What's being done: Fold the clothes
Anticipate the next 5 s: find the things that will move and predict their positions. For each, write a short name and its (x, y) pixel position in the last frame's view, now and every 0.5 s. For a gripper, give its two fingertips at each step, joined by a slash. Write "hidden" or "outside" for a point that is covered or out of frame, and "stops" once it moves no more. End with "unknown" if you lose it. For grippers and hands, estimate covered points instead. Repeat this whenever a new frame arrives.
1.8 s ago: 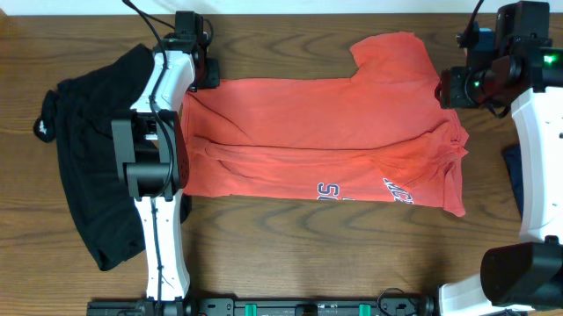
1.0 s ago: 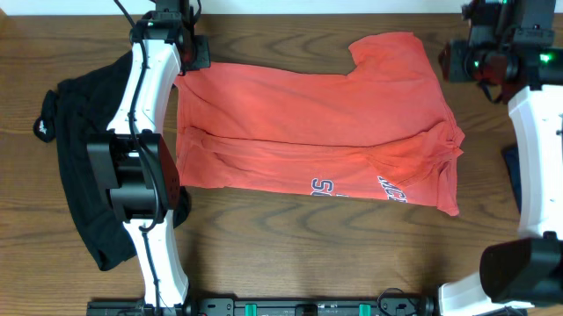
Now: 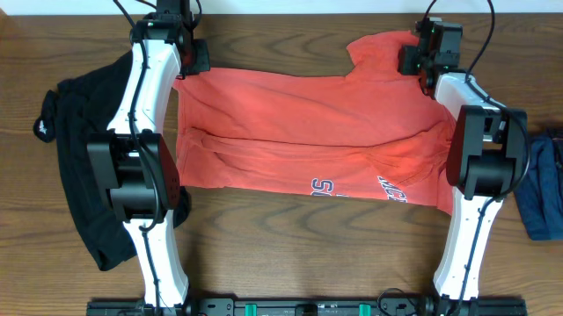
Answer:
red printed T-shirt: (323, 127) (323, 127) (323, 127) (322, 125) (320, 127) (317, 134) (314, 141) (310, 157) (314, 159) stops
robot's left gripper: (189, 64)/(190, 64) (189, 64)/(190, 64) (189, 64)/(190, 64) (189, 64)/(190, 64) (184, 65)/(185, 65) (176, 80)/(178, 80) (174, 95)/(175, 95) (175, 115)/(176, 115) (177, 153)/(191, 152) (168, 141)/(202, 140) (171, 139)/(203, 138)
robot's right gripper: (402, 51)/(422, 51) (407, 35)/(426, 35) (414, 42)/(414, 42) (423, 25)/(423, 25) (430, 36)/(430, 36) (432, 43)/(432, 43) (453, 80)/(453, 80) (441, 126)/(441, 126) (439, 143)/(439, 143) (438, 141)/(442, 142) (435, 139)/(441, 140)

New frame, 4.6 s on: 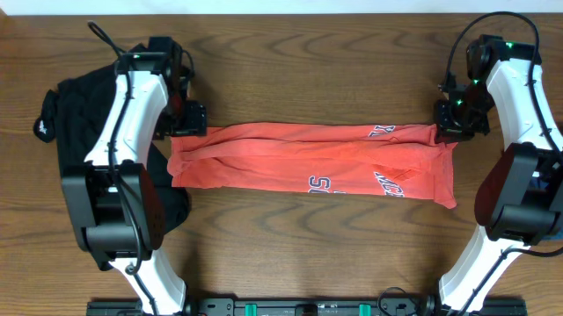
red printed T-shirt: (315, 160) (315, 160) (316, 160) (317, 161) (295, 150) (300, 151) (307, 153) (313, 154) (318, 155) stops
robot's left gripper: (165, 135)/(199, 135) (173, 145)/(205, 145) (177, 164)/(207, 163) (194, 158)/(195, 158) (171, 118)/(172, 118) (196, 127)/(197, 127) (208, 129)/(209, 129) (230, 139)/(231, 139) (255, 139)/(256, 140) (264, 139)/(266, 140) (256, 135)/(292, 150)
robot's right gripper: (437, 141)/(442, 142) (435, 139)/(442, 140) (434, 138)/(442, 139) (432, 137)/(435, 138) (418, 133)/(426, 135) (413, 132)/(422, 135) stops

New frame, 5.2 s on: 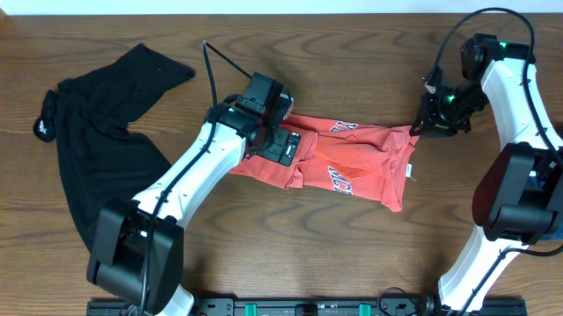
red printed T-shirt: (318, 155) (318, 155) (318, 155) (318, 155) (318, 155) (316, 155) (314, 154) (349, 160) (381, 152) (364, 153) (348, 154)
robot's left gripper: (256, 134)/(292, 150) (203, 105)/(248, 111) (177, 110)/(221, 109) (179, 113)/(222, 113) stops
robot's right gripper: (412, 133)/(419, 135) (412, 138)/(456, 145) (397, 147)/(436, 156) (391, 127)/(427, 140) (367, 143)/(404, 151) (380, 171)/(420, 179) (382, 173)/(391, 176) (424, 179)/(425, 179) (453, 137)/(453, 137) (365, 135)/(366, 135) (313, 159)/(332, 155)

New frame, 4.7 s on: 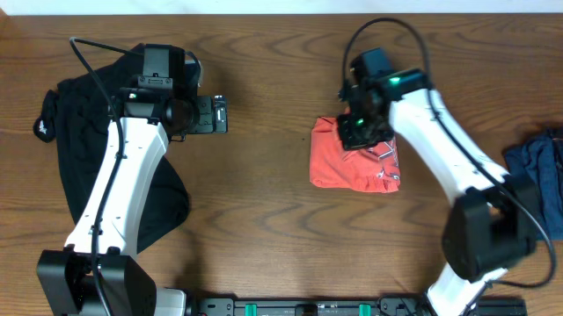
red printed T-shirt: (355, 154) (345, 154) (345, 154) (345, 154) (368, 139) (390, 125) (403, 123) (400, 121) (400, 120) (417, 121) (479, 125)
robot's right gripper: (343, 146)/(347, 145) (310, 155)/(331, 150) (338, 155)/(371, 151) (351, 155)/(388, 156) (347, 182)/(380, 184) (407, 142)/(442, 148) (380, 95)/(424, 92) (363, 119)/(404, 115) (368, 133)/(390, 130) (410, 141)/(410, 141) (510, 121)/(511, 121)

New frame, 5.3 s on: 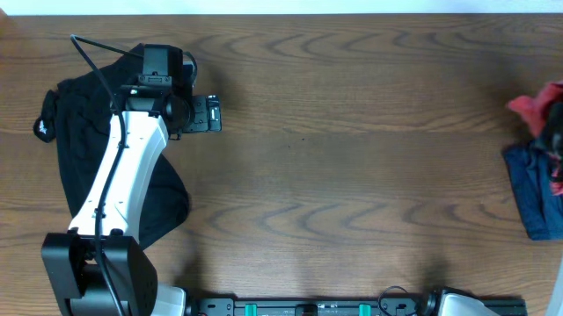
red printed T-shirt: (549, 132) hidden hidden hidden hidden hidden (560, 137) (561, 142) (560, 140) stops
robot's right gripper: outside outside outside outside outside outside outside (508, 138)/(520, 142) (530, 120)/outside outside outside

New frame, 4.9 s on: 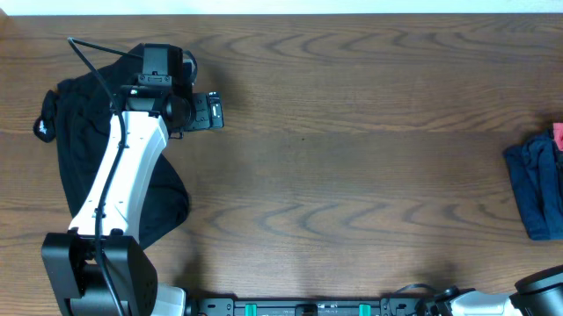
red printed T-shirt: (560, 137) (560, 137) (560, 137) (548, 114) (536, 91) (502, 60) (486, 51) (488, 52) (490, 53) (496, 40) (498, 32)
stack of dark blue clothes: (538, 184) (538, 184) (538, 184) (523, 154) (508, 124) (472, 93) (461, 85) (462, 85) (464, 83) (470, 70) (473, 61)
robot's right gripper: outside outside outside outside (559, 128)/outside (510, 88)/(514, 104) (487, 73)/(514, 101) (444, 127)/(484, 141) (451, 136)/(490, 149) (460, 103)/(488, 118) (442, 108)/(477, 124)

